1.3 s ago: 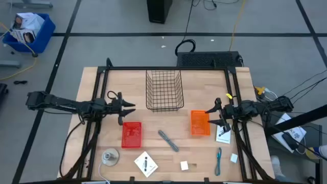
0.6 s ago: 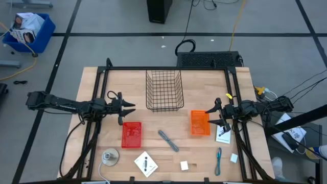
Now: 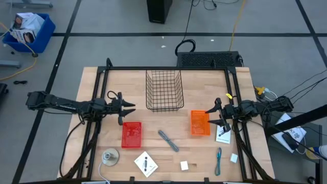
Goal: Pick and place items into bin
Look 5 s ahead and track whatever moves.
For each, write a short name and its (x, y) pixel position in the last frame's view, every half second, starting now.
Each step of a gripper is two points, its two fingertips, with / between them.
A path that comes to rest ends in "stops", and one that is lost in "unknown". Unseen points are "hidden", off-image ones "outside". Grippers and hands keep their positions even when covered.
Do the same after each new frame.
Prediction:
robot's right gripper: (207, 122)/(204, 114) (207, 122)/(204, 114) (207, 122)/(204, 114) (211, 115)/(207, 109) (206, 109)/(205, 104) (195, 116)/(194, 110) (168, 136)/(170, 129) (172, 149)/(175, 142) (173, 149)/(176, 143) (173, 148)/(176, 143) (169, 145)/(170, 144)

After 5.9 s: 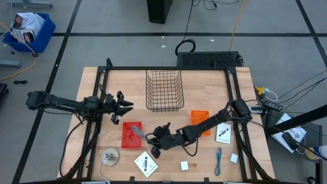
gray coiled cable: (142, 134) (135, 129) (131, 131) (130, 131) (139, 129) (146, 123) (142, 118) (142, 122) (143, 126) (142, 125) (142, 127)
robot's left gripper: (134, 104)/(133, 108) (133, 102)/(133, 106) (133, 102)/(132, 105) (133, 103)/(132, 107) (131, 109)/(129, 112) (136, 107)/(132, 112) (140, 111)/(137, 118) (143, 117)/(141, 120) (142, 123)/(141, 126) (143, 123)/(141, 127) (140, 126)/(139, 127)
robot's right gripper: (148, 141)/(148, 141) (140, 137)/(140, 136) (135, 138)/(135, 138) (134, 137)/(134, 137) (146, 136)/(146, 135) (154, 128)/(155, 127) (149, 123)/(150, 122) (152, 127)/(152, 126) (152, 128)/(152, 127) (152, 126)/(153, 126) (151, 132)/(153, 128)

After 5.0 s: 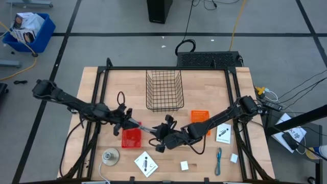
gray coiled cable: (142, 127) (137, 132) (132, 136) stops
robot's left gripper: (140, 126)/(139, 127) (130, 131)/(130, 131) (128, 132)/(128, 132) (128, 129)/(128, 130) (132, 124)/(129, 128) (133, 117)/(130, 123) stops
robot's right gripper: (151, 132)/(153, 128) (161, 142)/(163, 135) (162, 144)/(163, 137) (161, 144)/(162, 138) (160, 151)/(161, 145) (171, 156)/(174, 152) (197, 153)/(202, 151) (216, 152)/(222, 151) (217, 154)/(223, 153) (220, 154)/(222, 154) (214, 156)/(214, 156)

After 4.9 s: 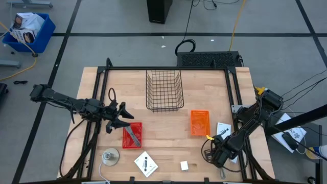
teal coiled cable: (220, 165) (199, 155) (175, 137) (164, 125) (154, 122) (151, 122) (150, 123) (149, 130) (146, 133) (136, 127) (132, 129)
robot's left gripper: (135, 118)/(131, 125) (135, 119)/(132, 125) (138, 121)/(136, 127) (143, 119)/(141, 125) (150, 121)/(148, 127) (153, 125)/(152, 131) (153, 129)/(152, 129) (150, 136)/(149, 137) (146, 141)/(146, 142) (131, 133)/(131, 133) (130, 134)/(130, 134)
robot's right gripper: (216, 156)/(216, 156) (193, 150)/(193, 150) (171, 132)/(171, 132) (163, 117)/(163, 117) (153, 115)/(153, 115) (150, 115)/(150, 115) (149, 118)/(149, 117) (151, 128)/(151, 124) (166, 124)/(167, 119) (169, 120)/(170, 115) (169, 120)/(170, 114)

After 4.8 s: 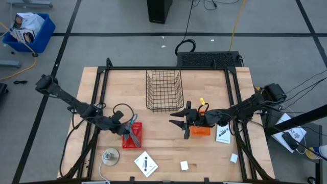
teal coiled cable: (131, 126) (135, 134) (137, 139) stops
robot's left gripper: (130, 133)/(130, 133) (130, 136)/(131, 137) (127, 135)/(129, 136) (137, 129)/(136, 131) (137, 127)/(136, 130) (137, 127)/(136, 131) (137, 128)/(136, 132) (136, 131)/(135, 135) stops
robot's right gripper: (169, 120)/(170, 114) (169, 119)/(170, 114) (169, 119)/(170, 114) (169, 122)/(170, 117) (175, 135)/(176, 131) (175, 154)/(178, 147) (180, 164)/(186, 160) (182, 166)/(189, 162) (181, 167)/(188, 164) (183, 167)/(189, 164) (182, 164)/(186, 160)

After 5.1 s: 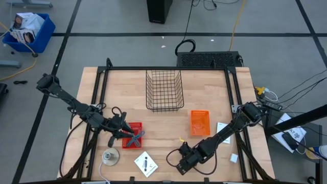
white charger cube: hidden (177, 152) (171, 140) (168, 111) (167, 90) hidden hidden (168, 99) stops
robot's right gripper: (181, 164)/(185, 160) (175, 155)/(179, 151) (169, 145)/(172, 141) (165, 112)/(169, 107) (165, 91)/(168, 87) (163, 91)/(166, 87) (165, 94)/(168, 91) (165, 98)/(168, 93) (163, 97)/(166, 92) (165, 100)/(168, 95) (175, 140)/(177, 136)

